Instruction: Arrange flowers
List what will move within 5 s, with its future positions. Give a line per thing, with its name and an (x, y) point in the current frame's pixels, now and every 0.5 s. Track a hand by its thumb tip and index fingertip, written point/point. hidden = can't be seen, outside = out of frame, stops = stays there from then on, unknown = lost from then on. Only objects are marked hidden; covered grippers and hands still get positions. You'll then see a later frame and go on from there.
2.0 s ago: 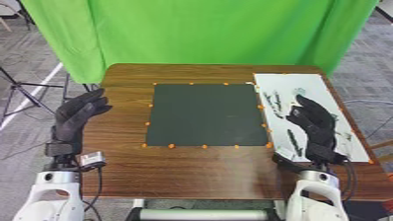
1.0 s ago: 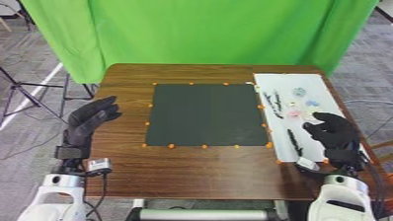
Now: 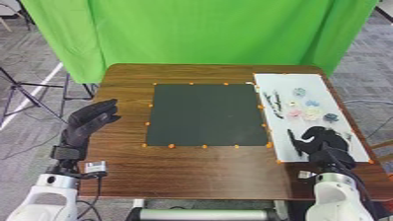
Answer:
narrow dark green sprig: (295, 143) (295, 143) (295, 142) (295, 142) (296, 142) (296, 142) (293, 143) (290, 144) (287, 144) stops
right robot hand: (294, 142)/(302, 137) (294, 146)/(302, 144) (284, 149)/(291, 145) (286, 152)/(292, 147) (291, 151)/(297, 146) (296, 149)/(302, 146) (294, 149)/(299, 146) (292, 149)/(297, 145) (290, 149)/(294, 144) (294, 138)/(299, 133) (293, 137)/(299, 133)

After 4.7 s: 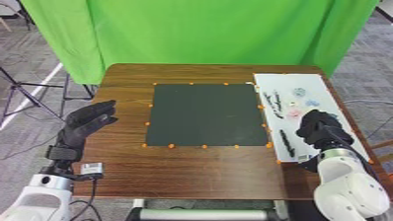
narrow dark green sprig: (287, 143) (285, 143) (283, 144) (284, 142) (281, 133) (257, 119) (206, 111) (180, 117) (168, 124) (168, 127) (170, 130)
left robot hand: (107, 115)/(115, 101) (107, 116)/(116, 102) (108, 116)/(117, 102) (109, 116)/(117, 102) (98, 111)/(108, 98) (77, 104)/(87, 92) (63, 103)/(70, 92) (70, 110)/(78, 99) (75, 113)/(82, 101) (77, 114)/(84, 102) (79, 115)/(87, 103)
right robot hand: (297, 133)/(302, 128) (290, 140)/(296, 136) (284, 148)/(290, 144) (284, 149)/(290, 144) (283, 139)/(288, 135) (258, 125)/(262, 120) (207, 115)/(211, 111) (181, 123)/(184, 118) (169, 130)/(172, 125) (169, 132)/(172, 127) (171, 135)/(172, 129)

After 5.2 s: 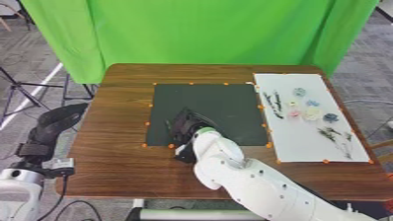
left robot hand: (80, 115)/(88, 104) (80, 115)/(88, 104) (80, 115)/(88, 104) (80, 115)/(88, 104) (81, 116)/(90, 105) (82, 115)/(90, 105) (83, 115)/(92, 104) (82, 114)/(91, 103) (89, 116)/(98, 105) (94, 117)/(102, 107) (96, 119)/(103, 110)
right robot hand: (171, 136)/(173, 130) (171, 137)/(171, 129) (171, 137)/(168, 129) (171, 137)/(167, 129) (171, 137)/(164, 125) (169, 136)/(160, 122) (166, 126)/(157, 110) (259, 53)/(264, 42) (307, 95)/(316, 87) (334, 123)/(343, 117) (338, 134)/(347, 129)

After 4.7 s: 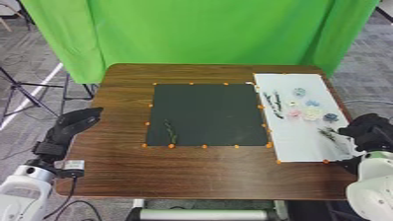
bushy light green sprig: (337, 140) (338, 140) (339, 139) (339, 128) (298, 95) (232, 97) (212, 114) (198, 125) stops
left robot hand: (95, 118)/(103, 109) (96, 120)/(104, 110) (98, 122)/(105, 112) (98, 122)/(105, 112) (96, 119)/(104, 109) (97, 119)/(105, 109) (99, 120)/(108, 110) (101, 121)/(110, 110) (103, 121)/(111, 111) stops
right robot hand: (338, 131)/(348, 125) (337, 136)/(346, 131) (336, 142)/(343, 138) (336, 132)/(342, 128) (298, 98)/(304, 94) (234, 101)/(236, 95) (212, 118)/(215, 112) (197, 128)/(200, 122) (194, 132)/(196, 126) (193, 135)/(194, 128) (197, 135)/(197, 127)

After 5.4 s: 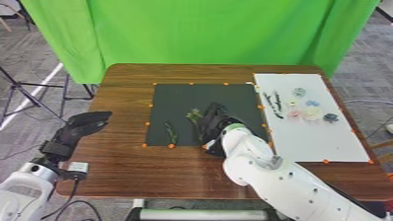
forked dark green sprig: (274, 104) (274, 104) (274, 104) (274, 104) hidden (274, 104) (274, 104) (274, 104) (273, 104) (272, 104) (269, 96)
right robot hand: (201, 136)/(201, 129) (203, 136)/(203, 129) (204, 130)/(201, 121) (211, 121)/(205, 110) (241, 99)/(239, 91) (273, 93)/(286, 89) (270, 98)/(282, 96) (269, 103)/(279, 100) (269, 108)/(276, 104) (269, 111)/(273, 105) (271, 97)/(276, 95)

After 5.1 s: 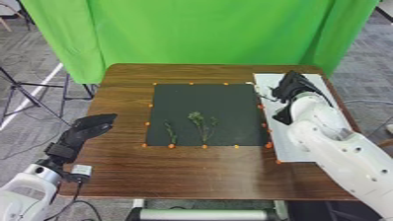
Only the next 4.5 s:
forked dark green sprig: (268, 94) (262, 94) (251, 103) (243, 119) (240, 127) stops
left robot hand: (109, 125)/(117, 115) (109, 126)/(116, 115) (109, 126)/(117, 116) (110, 127)/(118, 117) (110, 129)/(119, 118) (112, 130)/(120, 120) (114, 130)/(123, 120) stops
right robot hand: (272, 94)/(277, 93) (264, 94)/(270, 93) (252, 100)/(257, 98) (241, 118)/(245, 113) (238, 126)/(241, 121) (241, 129)/(236, 117) (243, 131)/(237, 118) (241, 129)/(233, 115) (240, 127)/(232, 114) (261, 107)/(261, 98)

